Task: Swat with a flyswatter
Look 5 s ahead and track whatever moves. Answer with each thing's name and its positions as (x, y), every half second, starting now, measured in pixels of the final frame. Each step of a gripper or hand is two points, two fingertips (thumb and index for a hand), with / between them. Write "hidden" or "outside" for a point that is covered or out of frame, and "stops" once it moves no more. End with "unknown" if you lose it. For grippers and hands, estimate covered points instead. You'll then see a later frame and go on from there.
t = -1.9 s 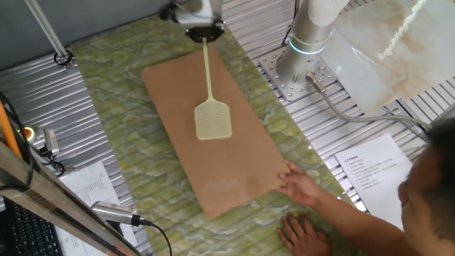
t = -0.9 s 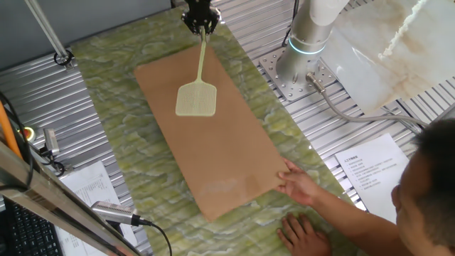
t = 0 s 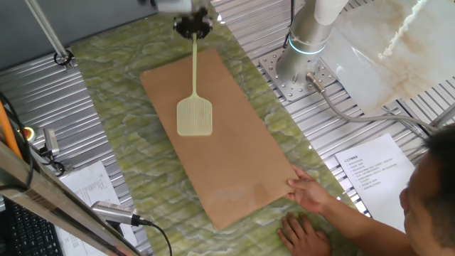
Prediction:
pale green flyswatter: (195, 86) (197, 86) (200, 86) (198, 84) (194, 81) (188, 80) (182, 82) (174, 81) (167, 79) (161, 82) (160, 85)
brown cardboard with black dot: (218, 135) (221, 137) (223, 137) (220, 133) (216, 127) (209, 117) (204, 120) (205, 124) (206, 128) stops
human hand on the right: (287, 181)/(291, 166) (290, 182)/(293, 167) (291, 183)/(295, 168) (287, 180)/(292, 164) (283, 174)/(287, 159) (272, 162)/(279, 149) (269, 163)/(274, 149) (270, 171)/(275, 154) (271, 178)/(275, 160) (276, 183)/(277, 164) (301, 209)/(305, 197)
gripper: (195, 44)/(193, 44) (193, 46)/(190, 47) (192, 38)/(189, 38) (193, 36)/(190, 37) (194, 37)/(191, 37) (200, 38)/(197, 38) (201, 41)/(198, 40) (201, 43)/(199, 42) (200, 46)/(198, 45) (201, 58)/(199, 56) (199, 64)/(198, 62)

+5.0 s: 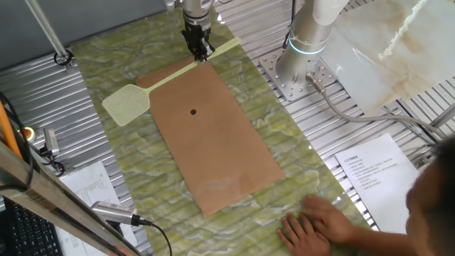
pale green flyswatter: (160, 85) (159, 85) (160, 90) (161, 89) (161, 89) (166, 105) stops
gripper: (199, 64)/(198, 62) (199, 66)/(197, 64) (197, 70)/(196, 68) (198, 69)/(196, 67) (198, 68)/(196, 67) (198, 70)/(195, 66) (200, 67)/(193, 60) (197, 56)/(196, 55) (197, 56)/(197, 56) (195, 58)/(195, 58) (187, 63)/(187, 63)

